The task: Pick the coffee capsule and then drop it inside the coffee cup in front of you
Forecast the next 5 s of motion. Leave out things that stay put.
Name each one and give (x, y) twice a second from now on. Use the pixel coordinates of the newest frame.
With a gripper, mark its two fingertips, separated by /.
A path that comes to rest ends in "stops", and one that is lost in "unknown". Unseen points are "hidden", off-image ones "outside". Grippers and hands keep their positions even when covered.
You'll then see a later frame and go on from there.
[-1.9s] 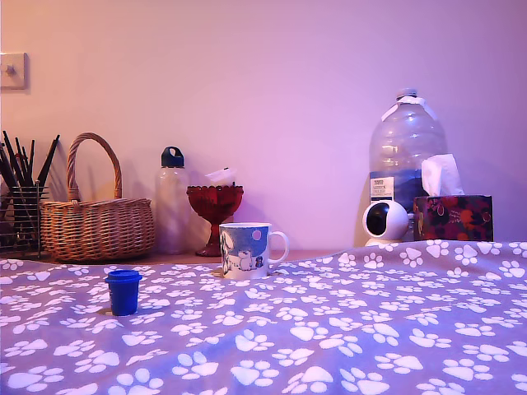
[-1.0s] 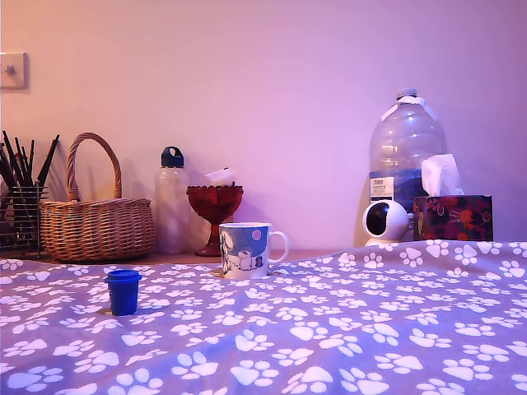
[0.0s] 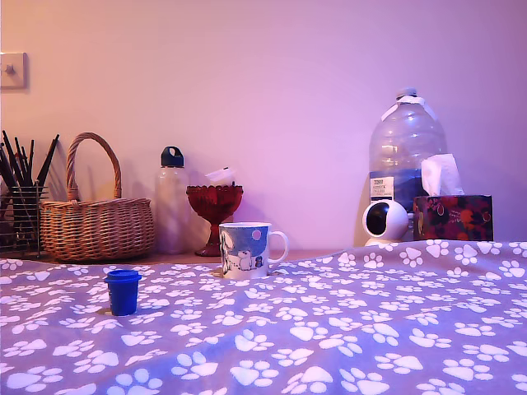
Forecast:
blue coffee capsule: (124, 292) (124, 292) (124, 292) (124, 292) (124, 292) (124, 292) (124, 292) (124, 292) (124, 292) (124, 262) (124, 211)
gripper: outside outside outside/(23, 180) (11, 204)/(51, 198) (30, 226)/(70, 222) (69, 248)/(105, 245) (102, 282)/(137, 280) (119, 299)/(153, 297) (136, 305)/(154, 304) (143, 308)/(156, 307) (138, 230)/(151, 227)

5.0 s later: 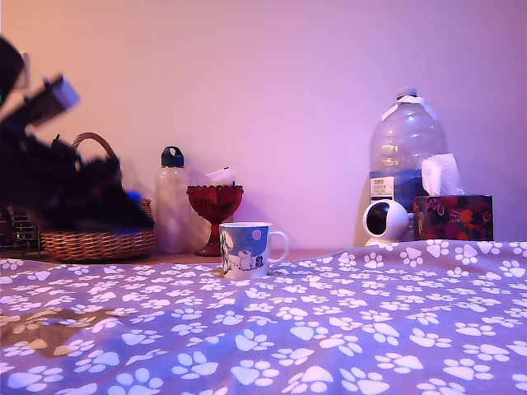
blue coffee capsule: (124, 211) (130, 176) (140, 140) (155, 119) (179, 120) (200, 120) (214, 140) (228, 161) (234, 176) (234, 187) (235, 199)
gripper: (138, 230)/(151, 227) (145, 194)/(157, 189) (149, 155)/(162, 149) (167, 157)/(180, 153) (190, 144)/(202, 139) (205, 124)/(217, 120) (215, 142)/(227, 139) (233, 159)/(244, 157) (239, 193)/(251, 192) (235, 219)/(247, 218) (238, 220)/(250, 219)

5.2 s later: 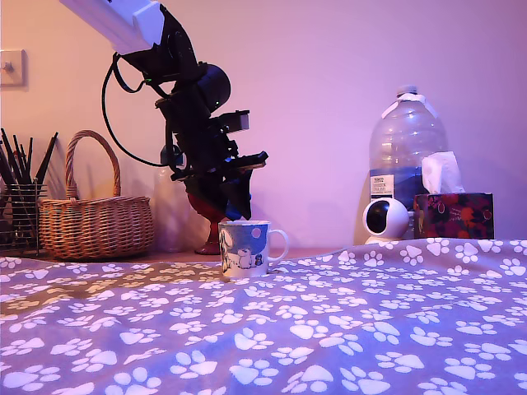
gripper: (239, 220)/(250, 219) (241, 208)/(253, 207) (240, 210)/(252, 208) (240, 209)/(252, 208) (232, 209)/(262, 207) (233, 212)/(256, 210) (241, 213)/(250, 212) (248, 156)/(248, 156) (241, 114)/(241, 114) (192, 94)/(192, 94) (133, 121)/(134, 120)

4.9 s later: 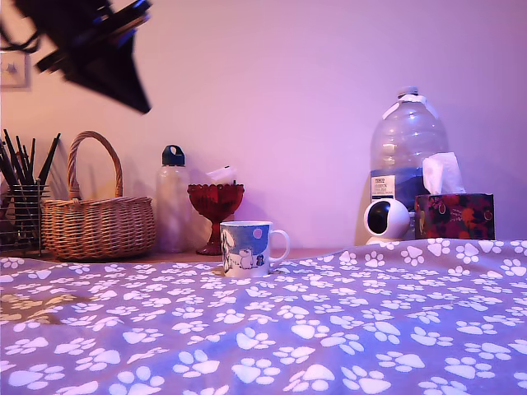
black coffee capsule: hidden hidden (359, 125) (245, 299) stops
gripper: (146, 112)/(146, 112) (106, 86)/(107, 86) (66, 136)/(66, 136) (82, 129)/(83, 129) (100, 117)/(100, 117) (138, 148)/(141, 146) (143, 140)/(164, 128) (158, 124)/(183, 111) (188, 173)/(214, 167) (187, 198)/(214, 193) (187, 224)/(215, 221)

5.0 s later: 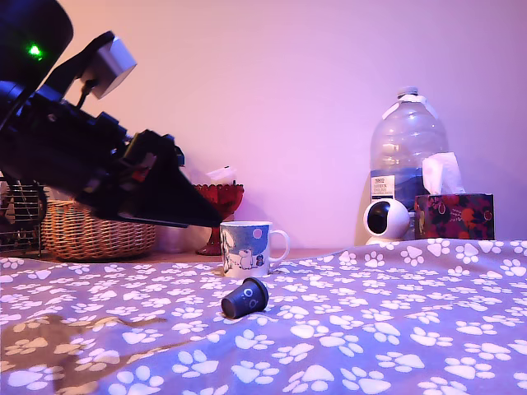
gripper: (187, 224)/(215, 221) (190, 219)/(219, 216) (190, 241)/(221, 241) (209, 256)/(241, 257) (207, 260)/(238, 261) (205, 260)/(237, 262) (210, 261)/(242, 262) (233, 284)/(265, 289) (233, 298)/(265, 306) (233, 306)/(263, 315) (239, 308)/(253, 312)

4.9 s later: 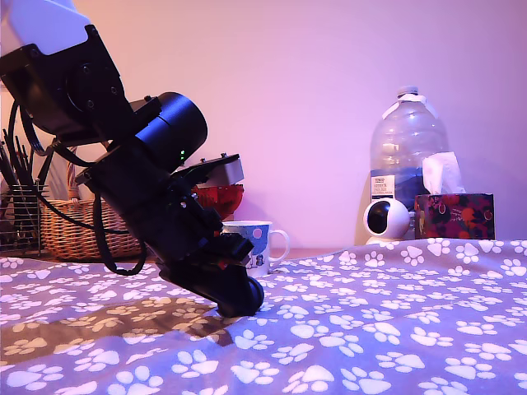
black coffee capsule: (241, 297) (240, 296) (240, 274) (235, 232) (230, 203) (221, 163) (218, 126) (229, 145) (236, 169) (240, 188) (239, 195)
gripper: (237, 308)/(255, 313) (239, 309)/(253, 312) (239, 286)/(252, 289) (233, 249)/(246, 250) (225, 218)/(238, 217) (217, 174)/(230, 173) (216, 138)/(229, 136) (229, 161)/(241, 159) (232, 193)/(245, 192) (240, 193)/(253, 193) (238, 204)/(250, 204)

